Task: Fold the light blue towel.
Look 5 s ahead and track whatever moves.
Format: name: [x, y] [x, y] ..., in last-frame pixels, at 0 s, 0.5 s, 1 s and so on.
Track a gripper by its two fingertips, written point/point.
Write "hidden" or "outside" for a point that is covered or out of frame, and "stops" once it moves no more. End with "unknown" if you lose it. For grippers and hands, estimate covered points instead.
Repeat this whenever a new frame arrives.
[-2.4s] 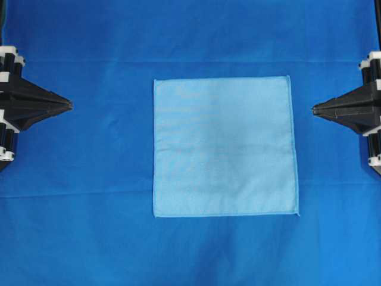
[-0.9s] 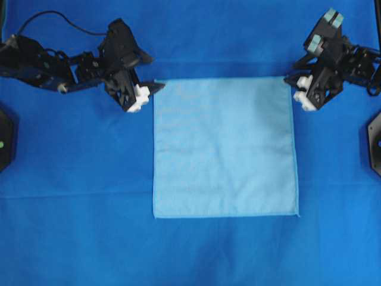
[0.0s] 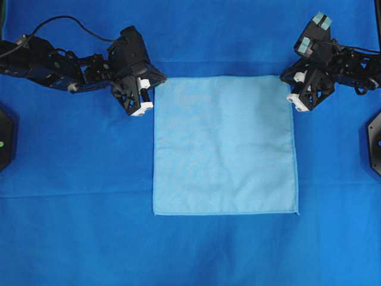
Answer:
light blue towel: [224, 146] [224, 144] [224, 148] [225, 163] [225, 172] [225, 177] [225, 180] [225, 180] [225, 180] [225, 179] [225, 176]
robot's left gripper: [162, 76]/[164, 81] [160, 72]/[161, 77] [162, 82]/[163, 87] [162, 136]/[162, 142] [164, 187]/[163, 193] [164, 206]/[163, 212] [170, 192]/[162, 223] [173, 150]/[169, 181] [169, 126]/[169, 154] [163, 128]/[163, 155] [158, 147]/[158, 152]
robot's right gripper: [283, 79]/[288, 71] [285, 71]/[291, 62] [290, 80]/[295, 72] [287, 135]/[291, 126] [292, 187]/[294, 176] [289, 211]/[290, 200] [290, 221]/[293, 189] [287, 177]/[293, 145] [282, 156]/[293, 127] [281, 155]/[291, 127] [284, 145]/[287, 135]

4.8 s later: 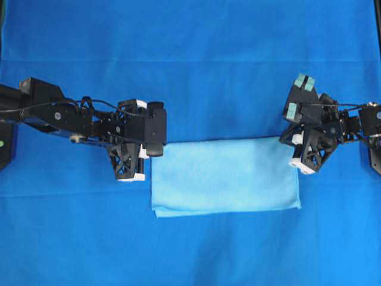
light blue towel: [225, 176] [226, 163] [227, 141] [238, 134] [249, 127] [244, 126] [274, 126] [267, 130] [250, 135] [238, 139] [233, 141]
robot's left gripper: [159, 147]/[159, 152] [158, 144]/[158, 149] [155, 134]/[154, 139] [164, 145]/[164, 151] [219, 194]/[218, 200] [257, 203]/[256, 210] [283, 209]/[282, 215] [292, 209]/[291, 215] [222, 205]/[221, 211] [212, 207]/[211, 212] [212, 201]/[207, 236]
robot's right gripper: [283, 145]/[287, 136] [285, 141]/[289, 132] [304, 124]/[308, 113] [301, 107]/[306, 96] [281, 57]/[287, 46] [241, 39]/[247, 28] [277, 39]/[284, 29] [293, 47]/[300, 37] [234, 56]/[239, 46] [220, 62]/[224, 52] [215, 70]/[229, 39]

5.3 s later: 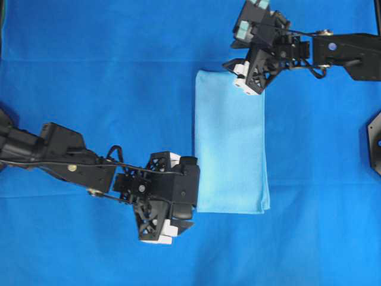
light blue towel: [230, 142] [230, 142] [230, 142] [230, 142] [230, 142] [230, 141] [231, 135] [232, 125] [232, 129] [233, 144] [232, 150]
robot's left gripper: [200, 191]/[195, 230] [183, 173]/[178, 214] [162, 122]/[159, 164] [178, 102]/[179, 141] [193, 67]/[203, 98] [196, 57]/[208, 85] [200, 71]/[202, 75] [203, 57]/[204, 62] [203, 55]/[204, 60] [202, 103]/[202, 109] [196, 150]/[196, 156]
robot's right gripper: [219, 69]/[234, 38] [256, 87]/[268, 52] [298, 115]/[306, 77] [293, 102]/[304, 68] [260, 89]/[273, 59] [248, 86]/[262, 59] [255, 77]/[261, 67] [259, 65]/[265, 55] [258, 59]/[265, 48] [269, 98]/[275, 86] [269, 141]/[273, 130]

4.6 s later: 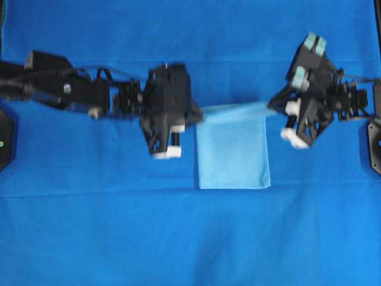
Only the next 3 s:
robot's left gripper: [202, 116]/[202, 122] [196, 157]/[196, 163] [197, 170]/[196, 175] [203, 155]/[199, 192] [197, 147]/[192, 185] [151, 124]/[146, 165] [84, 105]/[78, 146]
robot's right gripper: [270, 108]/[275, 96] [267, 150]/[271, 138] [263, 162]/[266, 150] [255, 180]/[263, 148] [263, 184]/[268, 146] [313, 145]/[317, 103] [336, 136]/[339, 95]

